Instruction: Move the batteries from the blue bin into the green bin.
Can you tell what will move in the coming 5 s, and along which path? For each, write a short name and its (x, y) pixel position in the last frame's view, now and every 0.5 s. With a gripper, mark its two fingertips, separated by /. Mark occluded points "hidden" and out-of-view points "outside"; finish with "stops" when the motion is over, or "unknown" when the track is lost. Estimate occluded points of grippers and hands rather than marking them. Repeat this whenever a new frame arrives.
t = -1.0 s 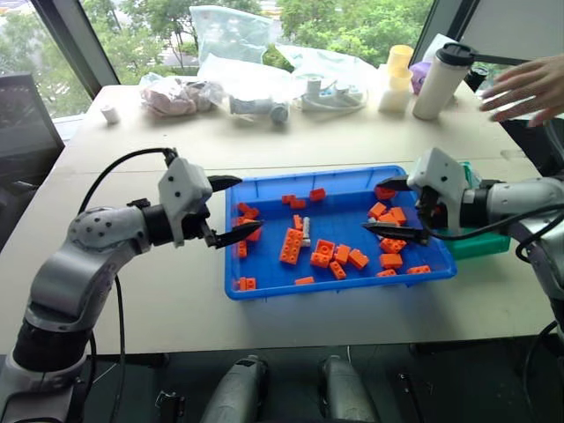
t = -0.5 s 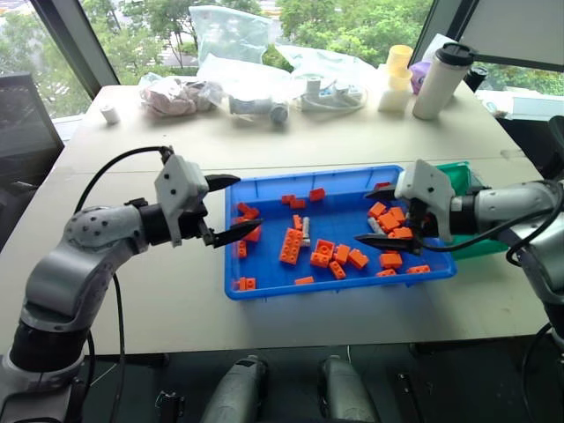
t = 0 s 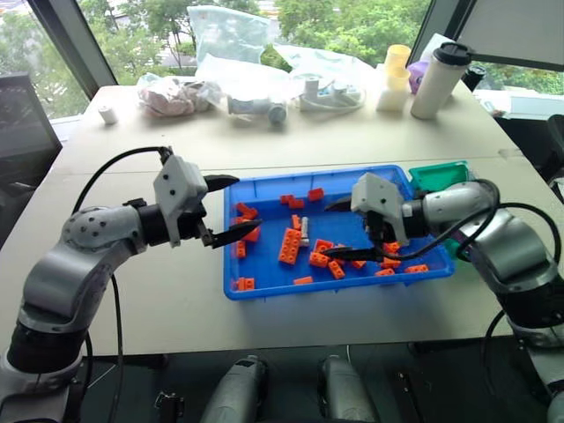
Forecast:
gray battery: (298, 243) (297, 243) hidden hidden hidden (293, 243) (292, 243) (320, 219) (390, 158) (423, 197) (449, 224)
long orange brick: (290, 246) (289, 246) (283, 241) (277, 238) (273, 234) stops
left gripper: (240, 179)/(262, 221) (235, 181)/(259, 222) (235, 180)/(260, 221) (235, 180)/(260, 221) (236, 180)/(262, 220) (241, 180)/(266, 221) (239, 177)/(265, 217) (239, 177)/(264, 216) (239, 178)/(264, 217) (246, 176)/(270, 216) (249, 174)/(273, 214)
right gripper: (323, 209)/(320, 252) (290, 226)/(291, 266) (281, 231)/(282, 258) (273, 235)/(273, 249) (271, 227)/(270, 232) (291, 211)/(290, 215) (290, 226)/(289, 251) (317, 212)/(315, 233) (387, 154)/(385, 161) (418, 136)/(398, 161) (374, 148)/(353, 184)

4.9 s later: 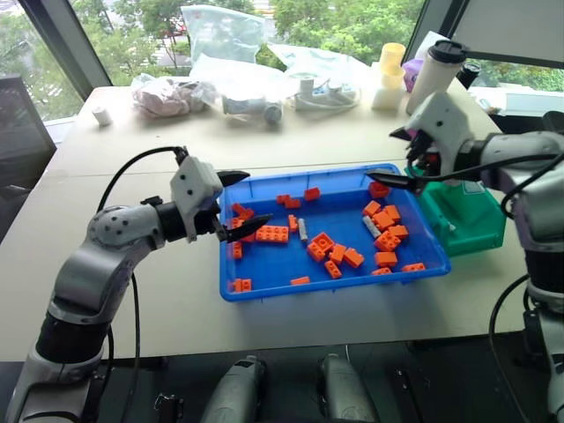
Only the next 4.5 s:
gray battery: (449, 224) (453, 227) (452, 227) (458, 230) (451, 226) hidden hidden hidden hidden (464, 220)
gray battery: (302, 229) (306, 229) (300, 226) (391, 176) (439, 197) hidden (461, 217) stops
gray battery: (371, 226) hidden hidden (381, 230) (374, 228) (376, 228) (378, 229) (376, 228) (366, 232) (429, 176)
square orange brick: (323, 242) (326, 242) hidden (346, 240) (340, 239) stops
small orange brick: (316, 252) (318, 253) (325, 249) (332, 244) stops
right gripper: (389, 134)/(364, 173) (317, 203)/(308, 229) (300, 222)/(298, 232) (395, 177)/(392, 183) (447, 179)/(436, 194) (405, 200)/(387, 225) (365, 214)/(346, 242) (369, 220)/(352, 244) (365, 228)/(359, 238) (426, 173)/(422, 178)

